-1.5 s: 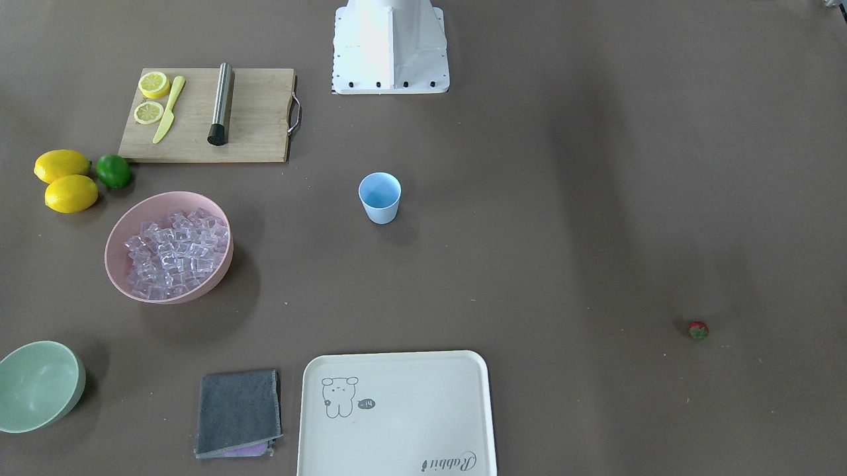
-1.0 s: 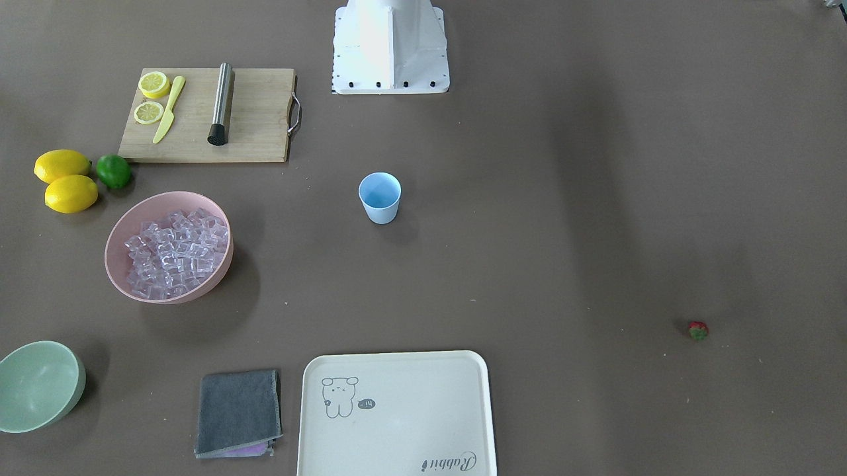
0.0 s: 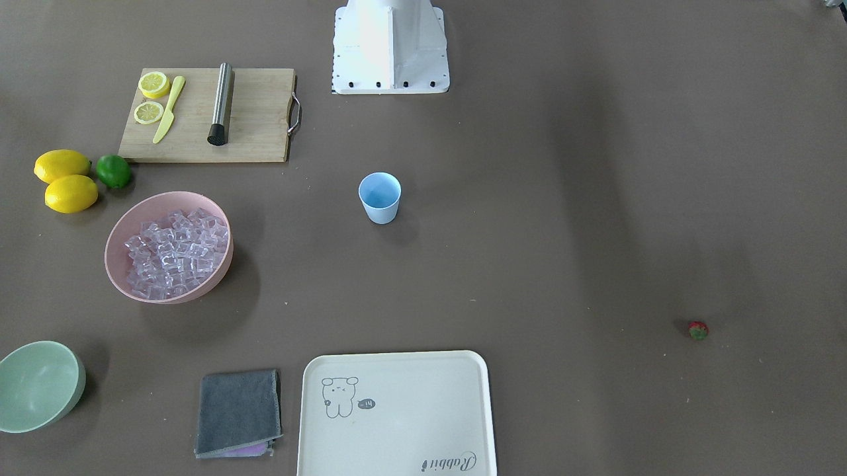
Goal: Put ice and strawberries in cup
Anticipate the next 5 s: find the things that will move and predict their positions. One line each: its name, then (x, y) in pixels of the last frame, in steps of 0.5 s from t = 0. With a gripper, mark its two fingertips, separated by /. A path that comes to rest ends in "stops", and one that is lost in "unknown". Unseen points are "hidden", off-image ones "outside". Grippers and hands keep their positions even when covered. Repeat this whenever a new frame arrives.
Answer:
robot's right gripper: outside outside outside outside outside (47, 198)/outside (154, 213)/(103, 212) (194, 209)/(150, 214) (200, 213)/(159, 222) (194, 224)/(162, 234) (193, 231)/(163, 240)

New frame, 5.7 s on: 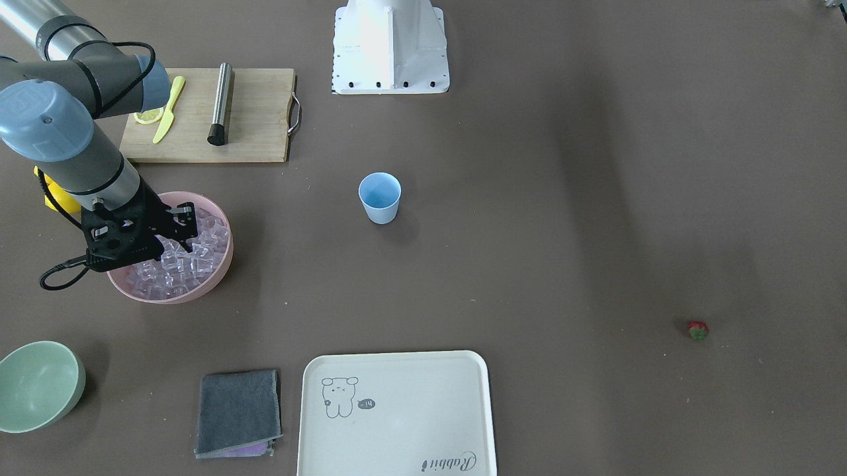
clear ice cube: hidden hidden hidden (183, 237) (183, 237) (182, 237) (182, 238) (183, 239) (200, 228) (217, 218) (315, 194)
robot's right gripper: (189, 249)/(160, 257) (190, 246)/(160, 253) (190, 240)/(161, 248) (189, 234)/(151, 248) (193, 232)/(148, 249) (190, 232)/(151, 246) (187, 231)/(150, 244) (183, 233)/(157, 242) (182, 224)/(154, 234) (216, 216)/(188, 226) (323, 190)/(295, 198)

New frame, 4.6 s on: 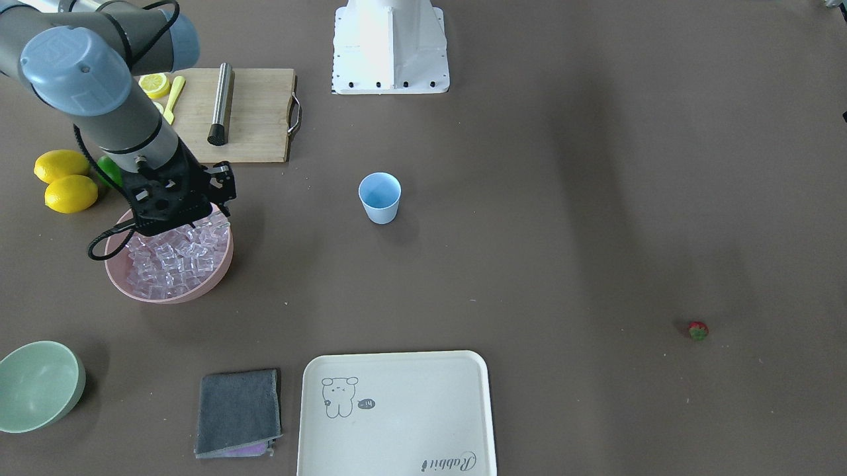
clear ice cube: (220, 217) (330, 191) (360, 186) (381, 183) (384, 189) (377, 198) stops
robot's right gripper: (228, 214)/(199, 224) (336, 186)/(309, 193) (382, 165)/(356, 171) (393, 171)/(368, 177) (394, 174)/(366, 180) (391, 176)/(355, 184) (294, 199)/(257, 206) (209, 205)/(173, 220) (186, 209)/(152, 227) (178, 217)/(145, 236) (181, 219)/(149, 238)

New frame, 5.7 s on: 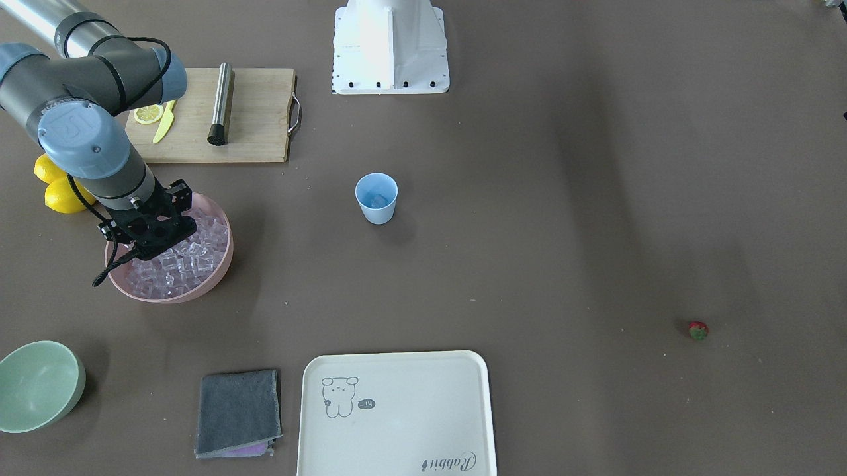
robot's left gripper: outside outside outside outside outside outside outside outside outside (829, 190)/(778, 180) (760, 279)/(707, 265)
robot's right gripper: (178, 222)/(151, 238) (171, 226)/(157, 234) (178, 222)/(164, 230) (284, 196)/(269, 202) (371, 188)/(356, 192) (386, 193)/(372, 197) (394, 185)/(356, 196) (295, 195)/(240, 210) (107, 217)/(44, 238) (2, 207)/outside outside

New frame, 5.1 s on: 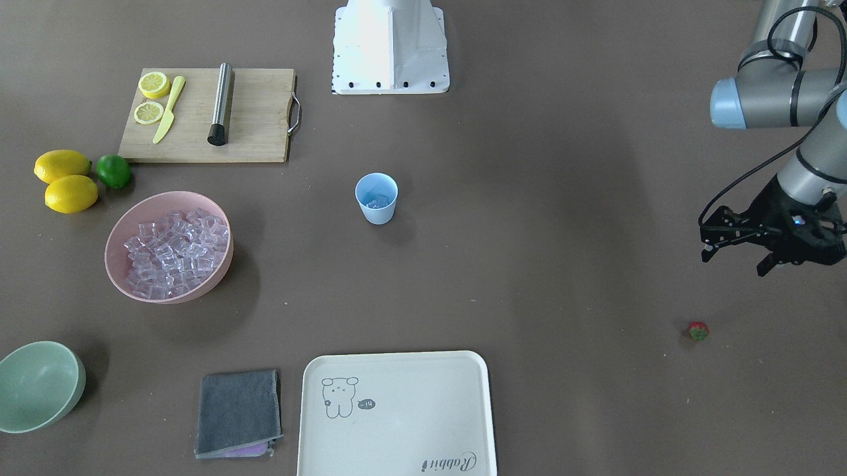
red strawberry: (697, 329) (697, 329) (697, 329) (697, 329) (697, 329) (696, 326) (689, 315) (649, 292) (546, 247) (444, 202) (374, 175)
robot's left gripper: (751, 298)/(700, 282) (730, 328)/(685, 310) (731, 335)/(687, 316) (728, 337)/(689, 322) (724, 337)/(690, 324) (717, 336)/(691, 326) (711, 331)/(693, 325) (659, 282)/(641, 277) (500, 172)/(483, 171) (409, 161)/(392, 161) (393, 172)/(376, 172)

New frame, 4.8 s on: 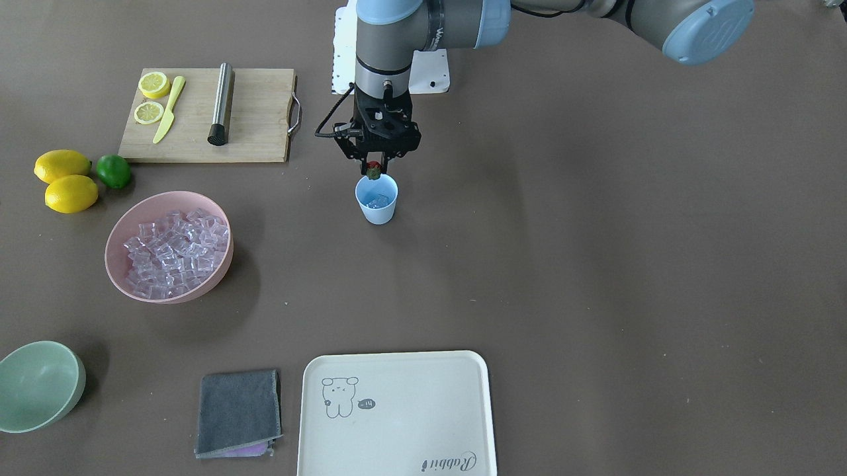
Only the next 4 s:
red strawberry: (373, 171) (377, 184) (381, 197) stops
robot's left gripper: (390, 169)/(373, 169) (396, 175)/(377, 174) (433, 177)/(386, 176) (613, 201)/(553, 196) outside/(821, 173) outside outside stops

